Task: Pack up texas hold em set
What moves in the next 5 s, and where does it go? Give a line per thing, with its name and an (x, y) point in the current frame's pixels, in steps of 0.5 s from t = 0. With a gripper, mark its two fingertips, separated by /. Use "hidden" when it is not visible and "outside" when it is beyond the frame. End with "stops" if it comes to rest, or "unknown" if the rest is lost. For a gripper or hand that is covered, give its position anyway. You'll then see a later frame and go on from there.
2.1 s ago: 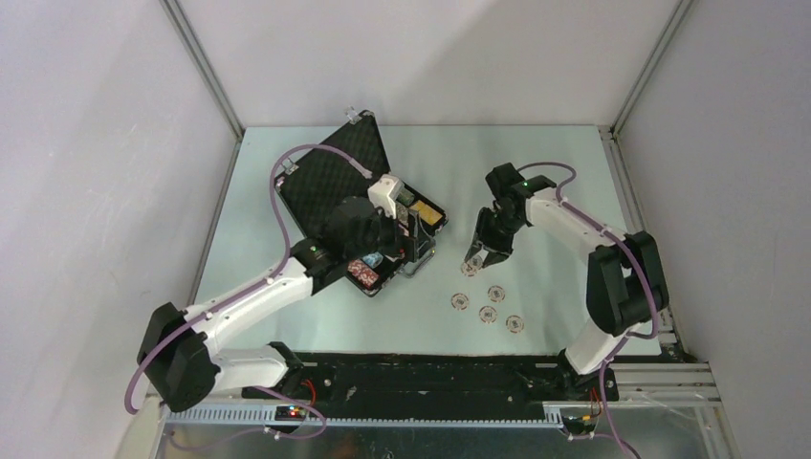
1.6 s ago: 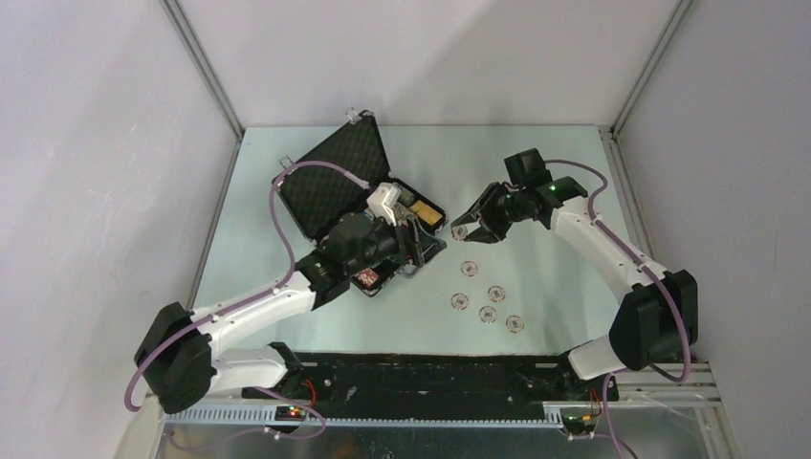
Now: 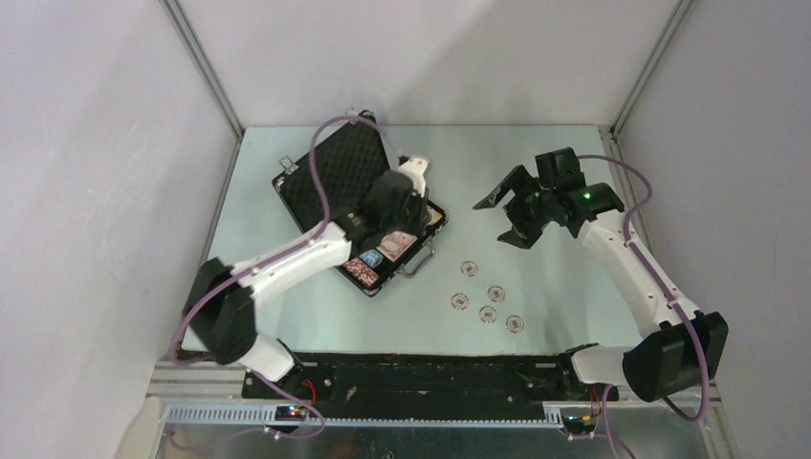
robot's left gripper: (428, 217)/(428, 217) (420, 217)/(420, 217) (417, 222)/(418, 222) (409, 216)/(416, 220) (408, 219)/(422, 228) (415, 224)/(439, 241) (415, 222)/(439, 239) (415, 228)/(437, 244) (425, 235)/(438, 246) (423, 231)/(444, 247) (405, 217)/(432, 234)
robot's right gripper: (476, 208)/(498, 236) (490, 211)/(513, 237) (493, 214)/(516, 240) (491, 218)/(515, 243) (491, 220)/(515, 244) (489, 222)/(514, 246) (489, 223)/(514, 246) (489, 226)/(514, 249) (489, 226)/(514, 249) (489, 227)/(515, 250) (479, 243)/(509, 262)

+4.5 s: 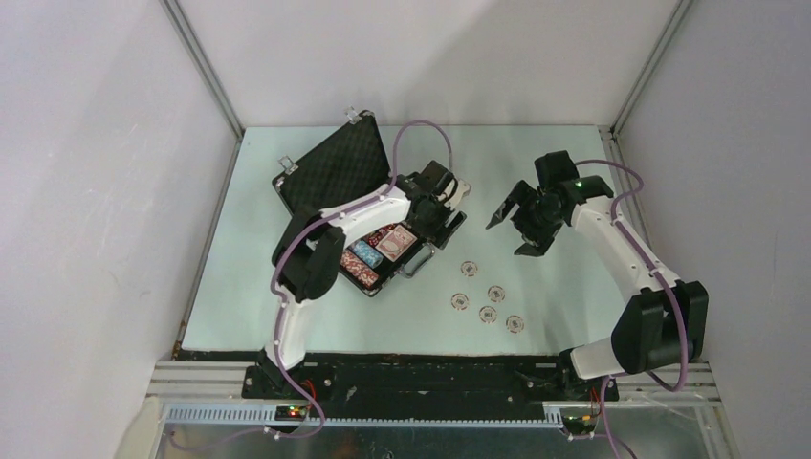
white and red poker chip: (469, 269) (469, 269) (469, 269) (469, 269) (468, 268) (476, 268) (530, 273) stops
white and red poker chip: (495, 293) (495, 293) (495, 293) (495, 293) (495, 293) (497, 295) (504, 309) stops
white and red poker chip: (514, 323) (514, 323) (514, 323) (514, 323) (514, 323) (516, 326) (523, 340) stops
robot's left gripper: (423, 229)/(444, 246) (402, 217)/(430, 234) (358, 231)/(393, 242) (354, 228)/(388, 238) (353, 228)/(388, 238) (353, 228)/(388, 238) (378, 232)/(410, 241) (395, 234)/(425, 243) stops
robot's right gripper: (489, 227)/(515, 251) (477, 245)/(508, 263) (460, 261)/(489, 272) (458, 263)/(482, 272) (459, 266)/(481, 275) (463, 267)/(474, 272) (467, 251)/(480, 258) (510, 259)/(539, 275) (515, 254)/(539, 267) (522, 263)/(545, 275) (524, 267)/(541, 276)

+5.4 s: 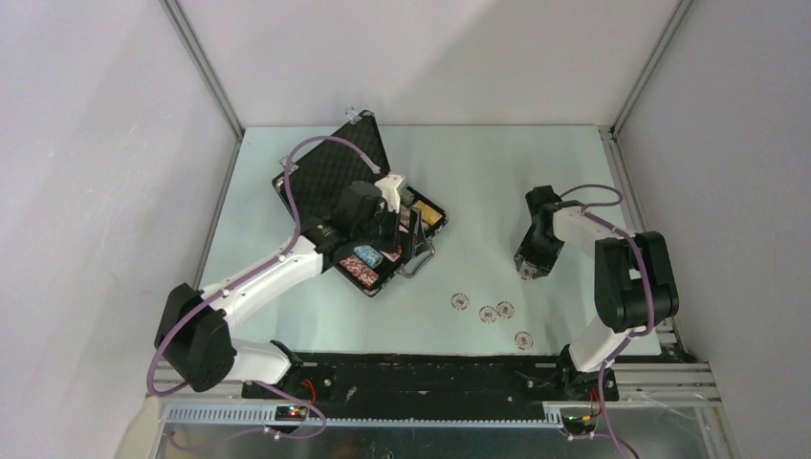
white and red poker chip: (527, 270) (519, 270) (518, 271) (518, 271) (512, 270) (509, 269) (507, 270) (503, 271) stops
robot's left gripper: (399, 237)/(428, 246) (408, 240)/(436, 249) (416, 241)/(443, 250) (415, 239)/(443, 249) (415, 240)/(443, 249) (415, 241)/(443, 250) (416, 241)/(443, 250) (414, 249)/(441, 257) (413, 256)/(440, 265) stops
robot's right gripper: (520, 269)/(533, 276) (511, 266)/(522, 274) (511, 254)/(533, 267) (507, 261)/(528, 271) (503, 266)/(519, 274) (500, 266)/(518, 275) (505, 268)/(516, 274) (489, 276)/(498, 281) (484, 265)/(508, 279) (488, 270)/(505, 279) (492, 267)/(508, 276)

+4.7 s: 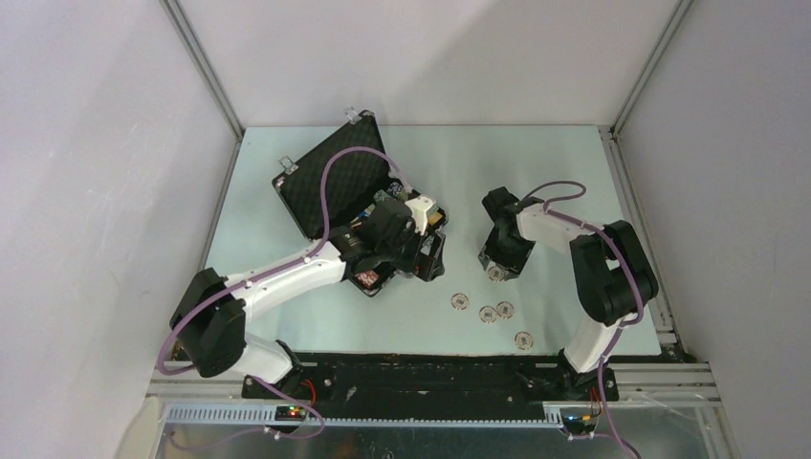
robot's left gripper: (414, 255)/(442, 270) (414, 255)/(442, 271) (415, 255)/(443, 270) (417, 256)/(445, 271) (430, 262)/(457, 281) (447, 280)/(469, 307) (446, 289)/(465, 313) (459, 296)/(469, 311) (458, 297)/(465, 308) (457, 274)/(466, 283) (470, 281)/(475, 287)
robot's right gripper: (488, 268)/(507, 277) (493, 269)/(506, 276) (494, 270)/(504, 276) (494, 272)/(503, 278) (493, 259)/(520, 277) (526, 267)/(554, 288) (531, 272)/(558, 292) (531, 274)/(557, 294) (520, 280)/(544, 299) (492, 280)/(512, 295) (480, 267)/(491, 280)

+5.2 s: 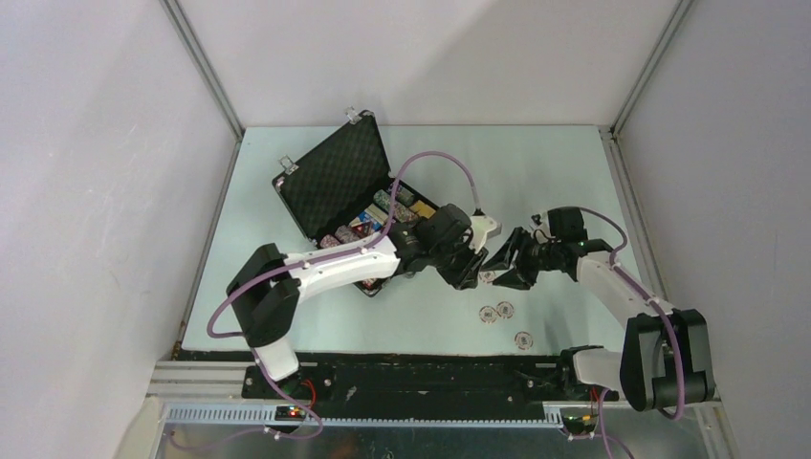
white and red poker chip: hidden hidden hidden hidden (436, 247) hidden (451, 276) stops
robot's left gripper: (469, 277)/(476, 284) (428, 239)/(456, 257) (432, 243)/(458, 262) (437, 244)/(461, 264) (441, 248)/(463, 265) (454, 272)/(473, 289) (450, 268)/(470, 288) (443, 262)/(464, 281) (441, 264)/(459, 282) (447, 268)/(459, 279) (451, 273)/(460, 282)
robot's right gripper: (482, 268)/(492, 281) (492, 256)/(507, 269) (512, 242)/(528, 256) (515, 246)/(531, 260) (517, 246)/(533, 260) (517, 246)/(533, 260) (518, 247)/(533, 261) (517, 247)/(532, 261) (518, 249)/(533, 263) (520, 248)/(536, 262) (502, 253)/(518, 265)

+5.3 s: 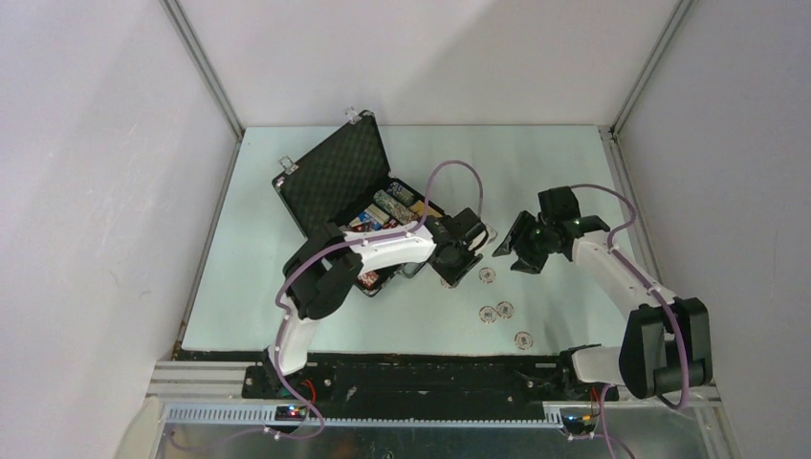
white and red poker chip: (449, 279) hidden hidden hidden (438, 264) (438, 265) (439, 268) (441, 275) hidden (441, 278) (441, 278)
robot's left gripper: (448, 276)/(456, 284) (450, 277)/(458, 285) (456, 278)/(463, 285) (438, 253)/(457, 268) (432, 256)/(452, 270) (434, 260)/(454, 275) (433, 258)/(453, 273) (448, 276)/(462, 290) (442, 281)/(456, 296) (433, 267)/(452, 285) (438, 269)/(452, 283)
robot's right gripper: (495, 254)/(511, 266) (477, 262)/(488, 271) (468, 267)/(476, 276) (479, 260)/(488, 268) (482, 259)/(491, 267) stops

